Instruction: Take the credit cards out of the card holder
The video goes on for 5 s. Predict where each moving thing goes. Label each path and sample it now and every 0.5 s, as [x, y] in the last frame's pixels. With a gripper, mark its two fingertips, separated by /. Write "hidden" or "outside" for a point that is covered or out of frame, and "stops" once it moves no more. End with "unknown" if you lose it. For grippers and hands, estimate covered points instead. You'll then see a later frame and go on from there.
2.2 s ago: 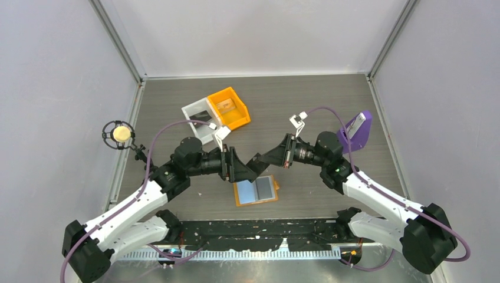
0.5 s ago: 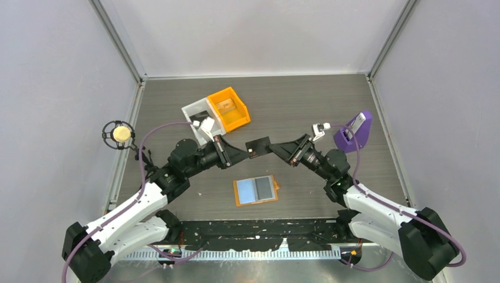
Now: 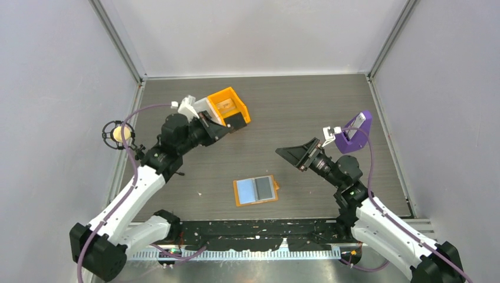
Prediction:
black credit card: [235, 122] [209, 110] [200, 111] [199, 114] stops
robot's left gripper: [228, 128]/[229, 128] [204, 111]/[204, 111] [201, 110]/[201, 110] [198, 110]/[198, 109] [199, 116]/[199, 116] [199, 114]/[200, 114] [195, 116]/[197, 115] [196, 110]/[200, 108] [230, 143]/[235, 143] [253, 186]/[257, 186] [247, 189]/[250, 188]
robot's right gripper: [277, 149]/[281, 152] [277, 154]/[284, 156] [278, 154]/[286, 156] [276, 153]/[286, 155] [275, 154]/[286, 156] [274, 153]/[286, 155] [275, 155]/[287, 157] [275, 157]/[288, 159] [275, 169]/[288, 172] [276, 182]/[286, 183] [260, 185]/[269, 184]

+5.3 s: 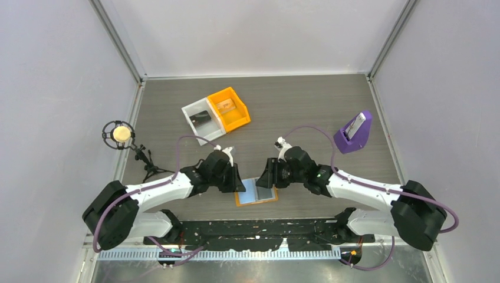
robot's right gripper: [257, 184]/[265, 183] [262, 185]/[271, 184] [265, 186]/[274, 186] [265, 186]/[273, 185] [261, 185]/[269, 185] [258, 182]/[266, 182] [263, 187]/[271, 188] [264, 188]/[273, 188] [264, 188]/[274, 188] [263, 187]/[274, 187] [262, 184]/[271, 185]

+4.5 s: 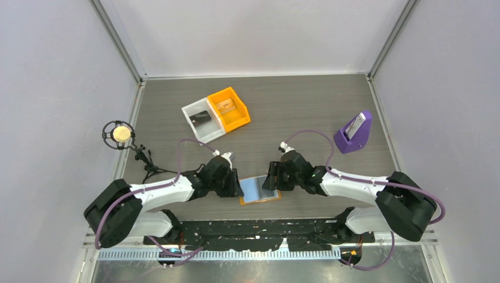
robot's left gripper: [239, 194]/[243, 194] [240, 196]/[245, 196] [243, 197]/[247, 197] [244, 191]/[249, 191] [248, 187]/[252, 187] [246, 192]/[250, 192] stops
robot's right gripper: [263, 187]/[274, 187] [261, 183]/[270, 185] [265, 179]/[274, 181] [273, 179]/[283, 179] [270, 182]/[279, 183] [269, 182]/[277, 182] [269, 182]/[278, 183] [270, 183]/[279, 184] [268, 184]/[277, 185] stops

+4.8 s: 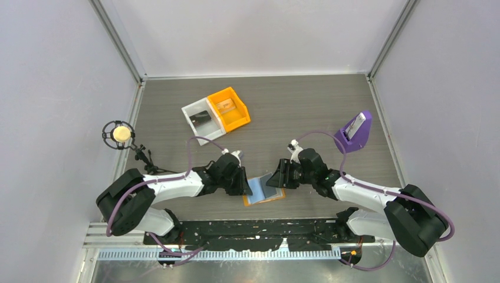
black credit card: [269, 186] [267, 186] [258, 189] [255, 190] [255, 190] [255, 190] [255, 190] [255, 190] [255, 190] [255, 189] [259, 188]
robot's left gripper: [249, 193]/[252, 193] [243, 191]/[248, 191] [239, 189]/[243, 189] [241, 189]/[244, 189] [249, 187]/[250, 187] [248, 190]/[249, 190] stops
robot's right gripper: [267, 184]/[274, 184] [264, 185]/[271, 186] [254, 187]/[261, 187] [256, 185]/[263, 185] [258, 184]/[263, 184] [259, 185]/[264, 185] [259, 186]/[265, 186] [258, 188]/[263, 188] [258, 189]/[263, 189] [262, 188]/[262, 188] [265, 185]/[266, 186]

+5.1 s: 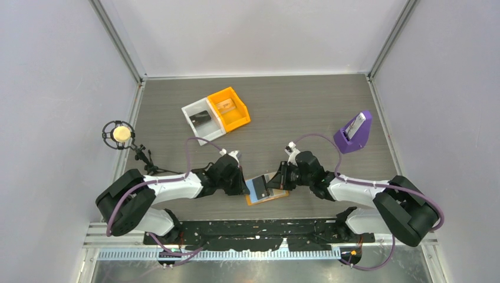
black credit card: [261, 187] [268, 184] [267, 172] [267, 165] [265, 170] [261, 189] [260, 196] [259, 186] [257, 171] [255, 155] [257, 152]
robot's left gripper: [249, 192]/[249, 192] [246, 194]/[248, 194] [251, 181]/[258, 180] [260, 174]/[267, 174] [264, 176]/[264, 176] [257, 194]/[257, 194] [255, 202]/[255, 202] [256, 203]/[256, 203] [241, 176]/[247, 179] [243, 164]/[250, 166] [249, 159]/[251, 159]
robot's right gripper: [267, 185]/[268, 185] [274, 182]/[275, 182] [274, 173]/[274, 173] [275, 166]/[275, 166] [273, 170]/[274, 170] [271, 172]/[274, 169] [261, 185]/[262, 183] [260, 186]/[261, 185] [259, 163]/[259, 163] [261, 142]/[261, 142] [266, 144]/[266, 144]

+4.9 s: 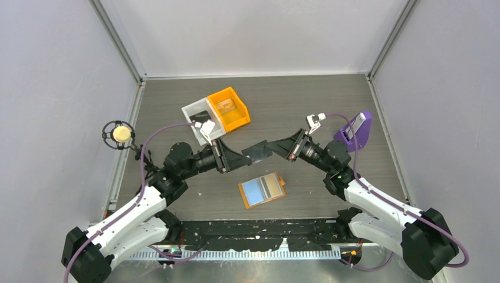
black credit card: [257, 152] [255, 152] [228, 126] [207, 114] [200, 114] stops
robot's left gripper: [249, 159]/[251, 159] [248, 159]/[249, 159] [228, 132]/[229, 131] [210, 115]/[210, 115] [204, 115]/[205, 115] [202, 113]/[202, 113] [200, 113]/[201, 113] [202, 113]/[202, 113] [200, 114]/[201, 113] [197, 115]/[199, 115] [194, 113]/[198, 112]
robot's right gripper: [266, 144]/[266, 144] [268, 147]/[268, 148] [274, 156]/[278, 159] [274, 162]/[280, 164] [275, 163]/[283, 164] [278, 161]/[287, 162] stops

